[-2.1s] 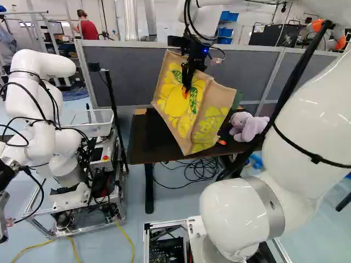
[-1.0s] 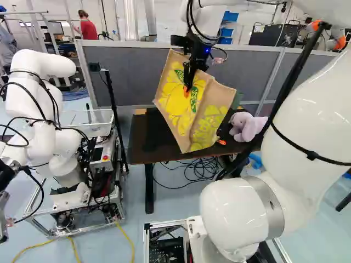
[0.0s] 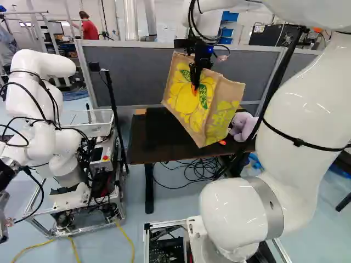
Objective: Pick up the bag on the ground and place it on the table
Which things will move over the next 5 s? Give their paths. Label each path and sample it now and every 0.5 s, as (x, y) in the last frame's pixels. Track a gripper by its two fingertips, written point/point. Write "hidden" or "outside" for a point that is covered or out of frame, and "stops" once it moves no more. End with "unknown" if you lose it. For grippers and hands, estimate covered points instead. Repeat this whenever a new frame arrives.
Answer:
brown tote bag with lemon print: (202, 100) (201, 100) (197, 104) (192, 110) (187, 114) (184, 115) (182, 116) (180, 118) (181, 123) stops
black gripper with orange fingertips: (194, 95)/(196, 94) (193, 96)/(195, 95) (189, 99)/(192, 98) (185, 105)/(187, 104) (181, 109)/(183, 108) (179, 110)/(181, 109) (177, 111)/(179, 110) (173, 111)/(180, 109) (167, 109)/(186, 104) (165, 109)/(188, 103) (166, 105)/(187, 100)

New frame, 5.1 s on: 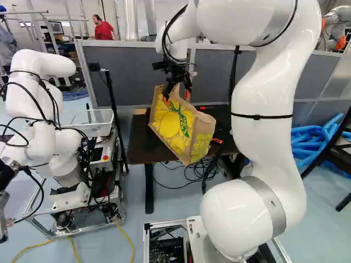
brown tote bag with lemon print: (182, 124) (182, 124) (182, 124) (182, 124) (182, 124) (181, 123) (179, 119) (177, 114) (174, 110) (171, 106) (169, 102)
black gripper with orange fingertips: (166, 105)/(187, 100) (167, 100)/(189, 94) (169, 95)/(191, 89) (171, 90)/(194, 85) (172, 88)/(195, 82) stops

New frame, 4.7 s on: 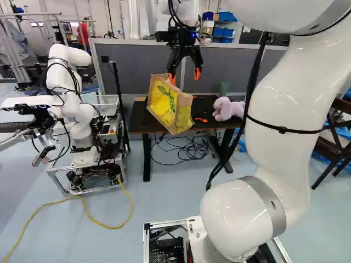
brown tote bag with lemon print: (170, 104) (168, 101) (167, 98) stops
black gripper with orange fingertips: (173, 86)/(196, 80) (173, 86)/(196, 80) (173, 86)/(196, 80) (173, 87)/(196, 81) (173, 88)/(196, 82) (172, 89)/(195, 83) (172, 92)/(195, 87) (171, 96)/(194, 91) (171, 101)/(194, 97) (171, 106)/(195, 101) (174, 110)/(197, 106)

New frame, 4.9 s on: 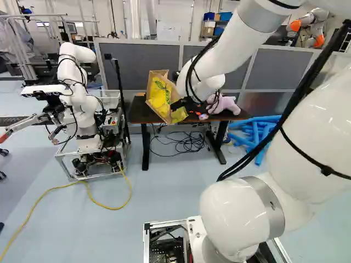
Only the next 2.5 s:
black gripper with orange fingertips: (173, 109)/(197, 105) (175, 113)/(199, 109) (178, 117)/(202, 113) (181, 120)/(204, 116) (182, 121)/(206, 118) (183, 122)/(206, 118)

